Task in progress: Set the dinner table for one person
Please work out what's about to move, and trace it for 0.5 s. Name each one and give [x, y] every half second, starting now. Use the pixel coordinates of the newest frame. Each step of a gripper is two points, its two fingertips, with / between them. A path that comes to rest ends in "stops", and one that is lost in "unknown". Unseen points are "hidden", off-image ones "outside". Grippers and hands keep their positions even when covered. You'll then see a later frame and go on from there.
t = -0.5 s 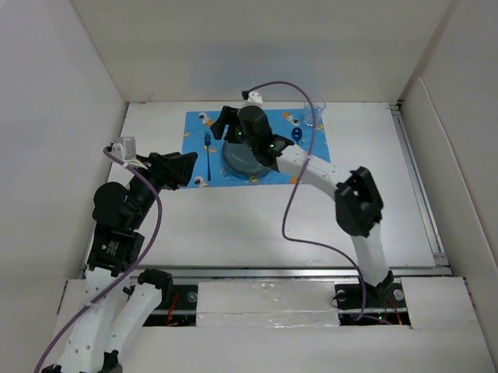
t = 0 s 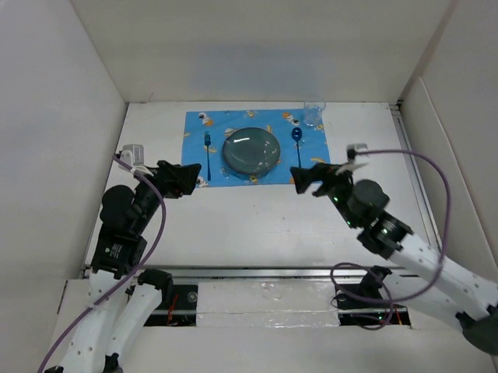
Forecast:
robot's left gripper: [181, 164]/[200, 163] [183, 177]/[201, 176]
robot's right gripper: [292, 165]/[316, 163] [338, 195]/[360, 199]

